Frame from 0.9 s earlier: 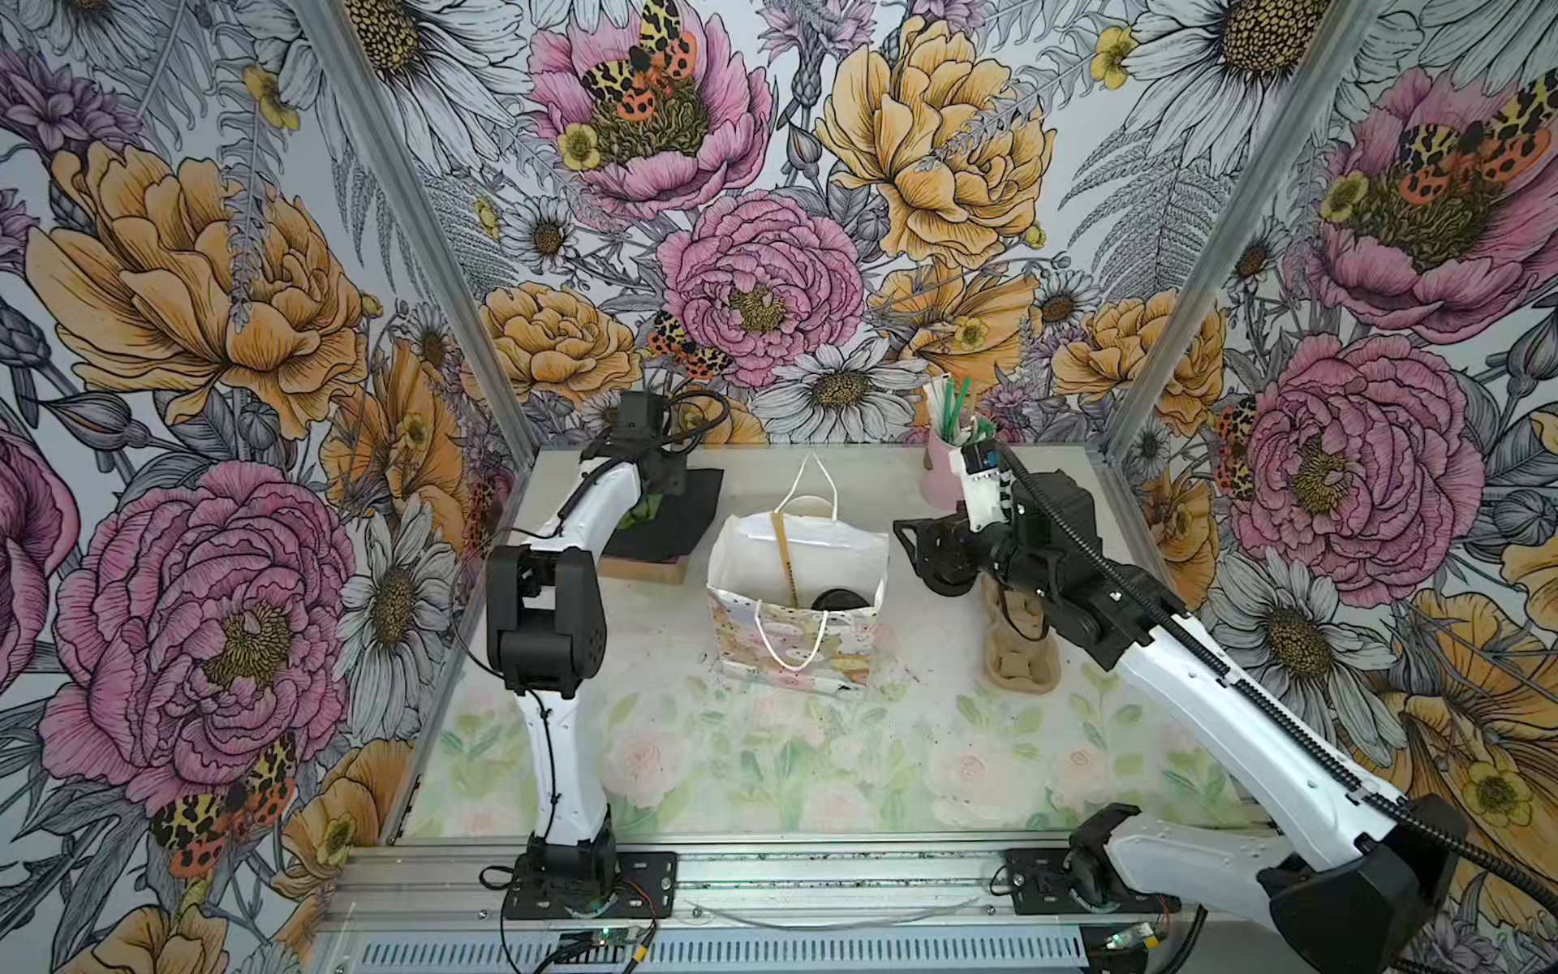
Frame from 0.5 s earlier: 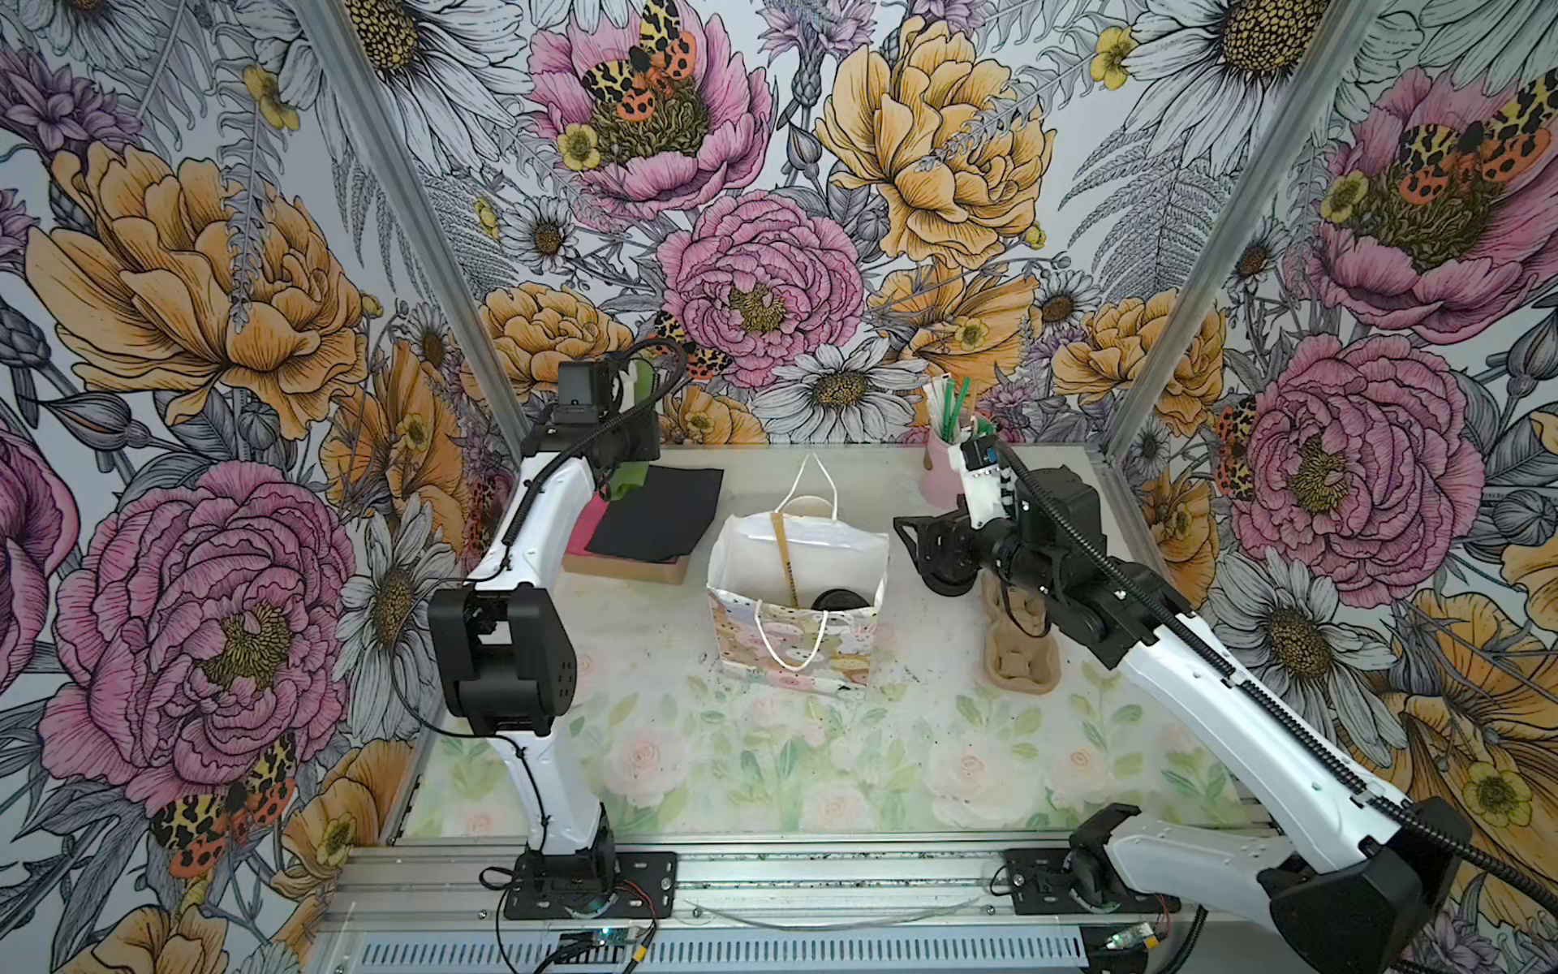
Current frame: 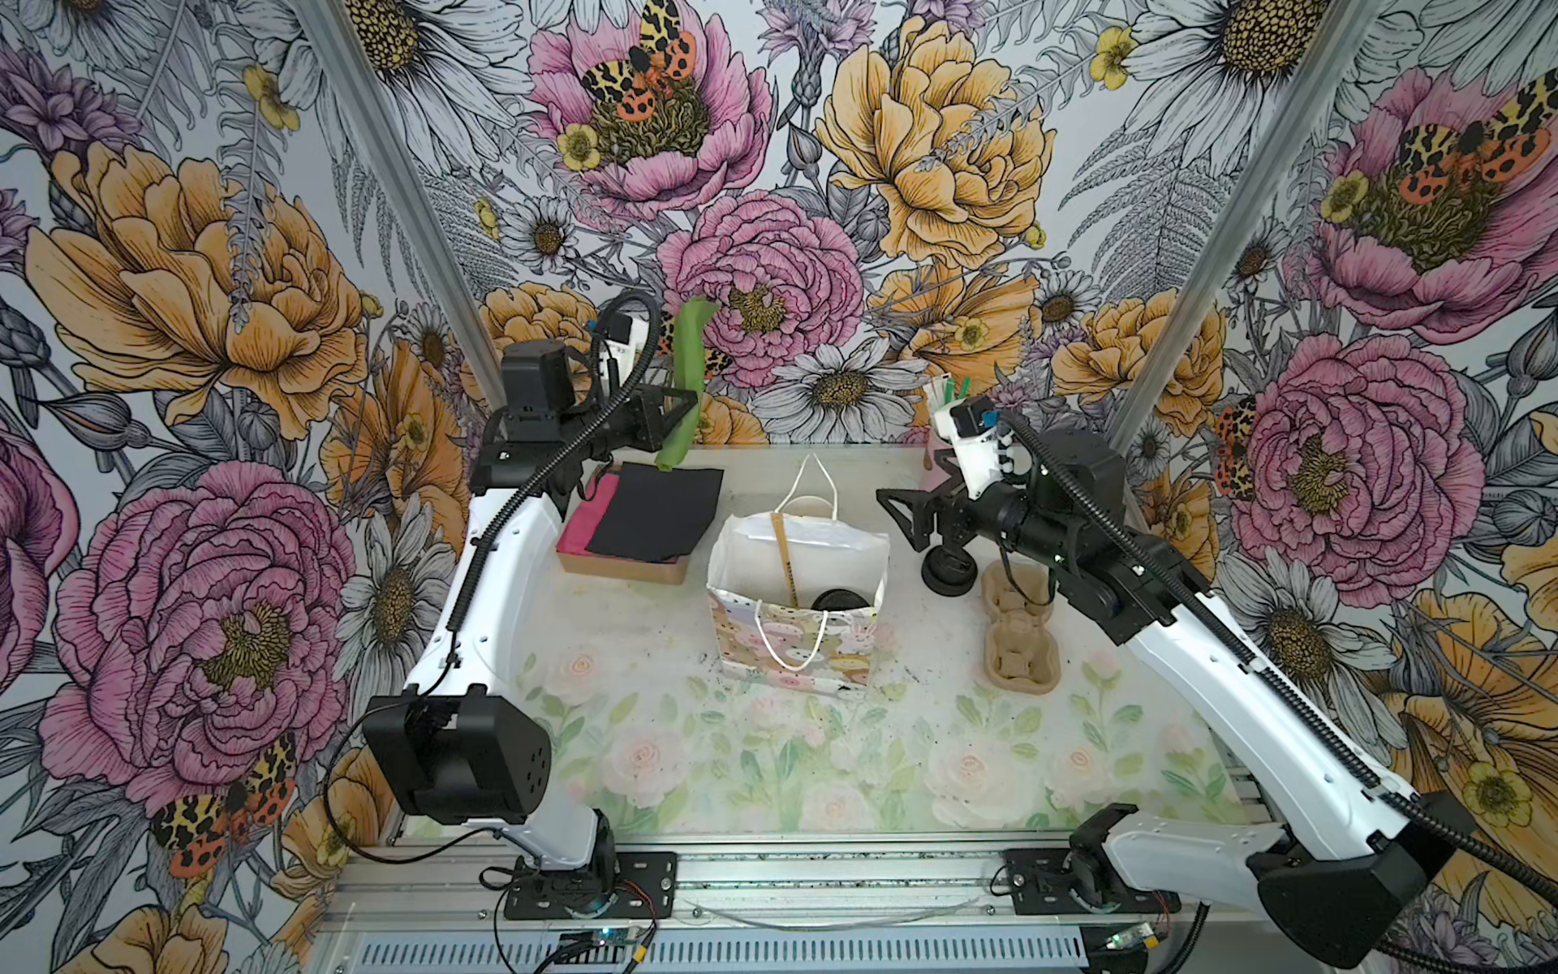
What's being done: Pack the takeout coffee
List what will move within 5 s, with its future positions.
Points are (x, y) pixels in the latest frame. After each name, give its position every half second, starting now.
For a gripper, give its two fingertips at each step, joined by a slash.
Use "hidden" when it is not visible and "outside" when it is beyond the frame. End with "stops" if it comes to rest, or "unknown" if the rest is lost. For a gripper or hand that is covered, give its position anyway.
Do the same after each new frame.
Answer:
green napkin: (686, 382) (745, 416) (771, 432) (779, 433) (780, 429) (772, 428) (774, 423) (787, 430) (799, 483) (791, 532) (774, 562)
robot's left gripper: (694, 397)/(694, 398) (743, 439)/(743, 439) (763, 465)/(763, 466) (770, 472)/(770, 473) (773, 469)/(774, 470) (771, 469)/(771, 470) (764, 459)/(776, 476) (707, 428)/(760, 476) (665, 446)/(727, 489) (657, 464)/(718, 502) (649, 468)/(710, 502)
robot's right gripper: (877, 494)/(932, 457) (845, 480)/(890, 426) (841, 453)/(883, 394) (832, 423)/(881, 365) (821, 383)/(878, 383) (787, 394)/(832, 401) (790, 396)/(792, 396) (798, 384)/(800, 383) (821, 456)/(822, 454) (796, 500)/(797, 498) (775, 543)/(776, 541)

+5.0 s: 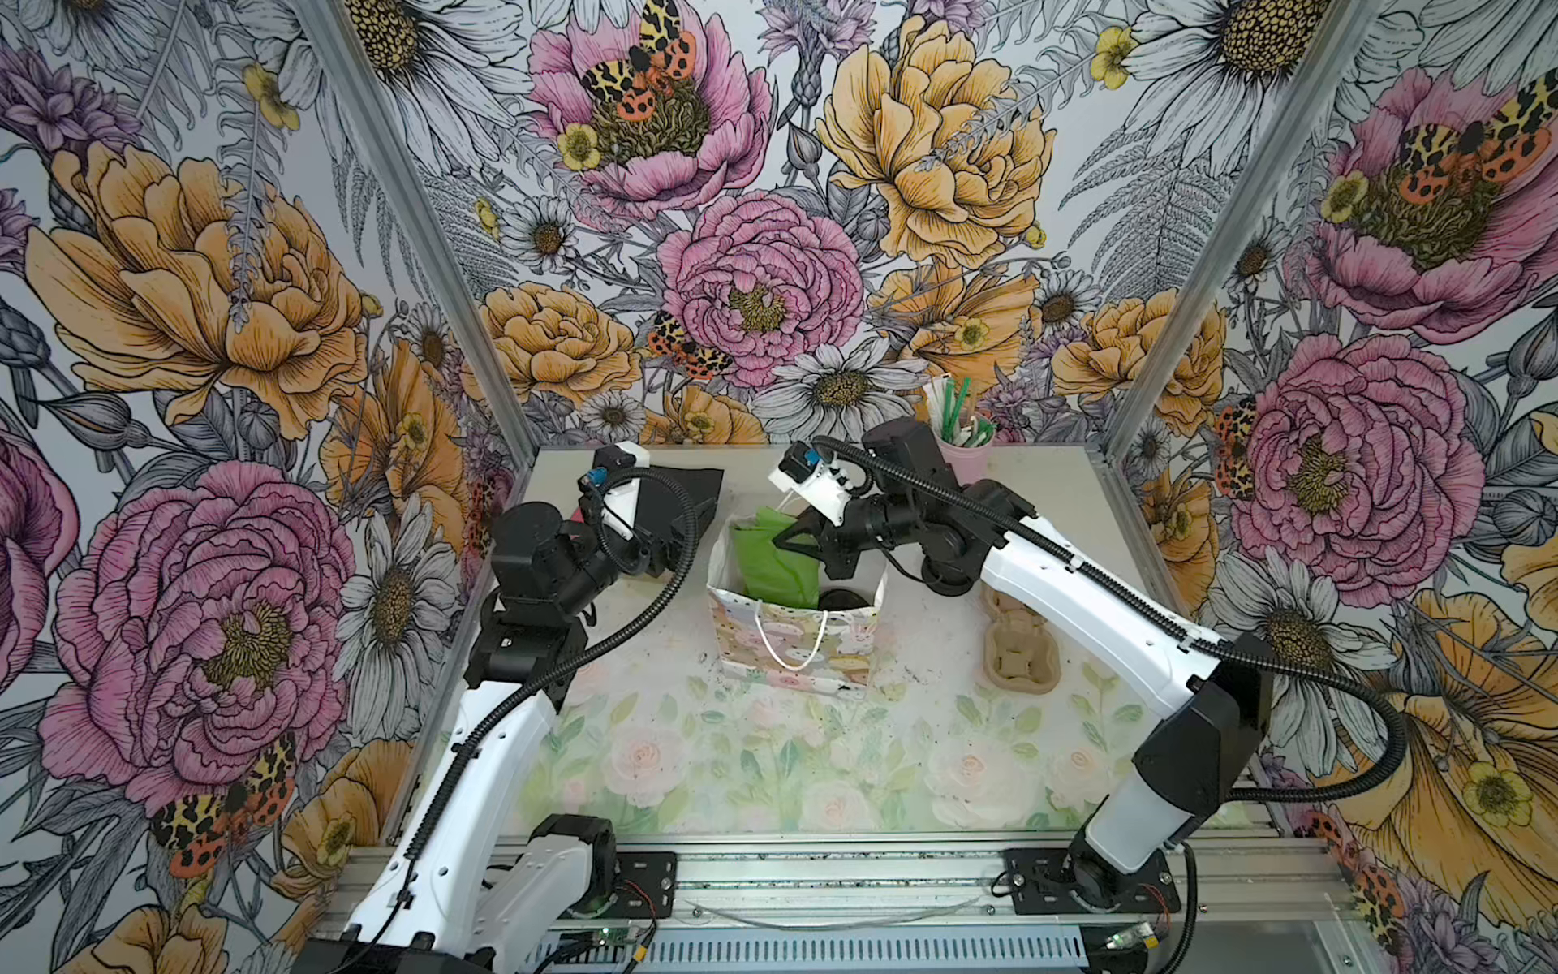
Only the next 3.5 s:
robot's left gripper: (649, 468)/(710, 502) (645, 465)/(708, 500) (645, 465)/(707, 499) (624, 466)/(690, 490) (552, 527)/(622, 513) (555, 585)/(620, 567) (561, 587)/(624, 572) (573, 582)/(634, 570)
robot's right gripper: (775, 543)/(776, 542) (769, 570)/(773, 563) (764, 586)/(780, 554) (791, 528)/(818, 476) (974, 462)/(1041, 444) (1030, 563)/(1090, 572) (1011, 573)/(1072, 577) (1007, 568)/(1069, 572)

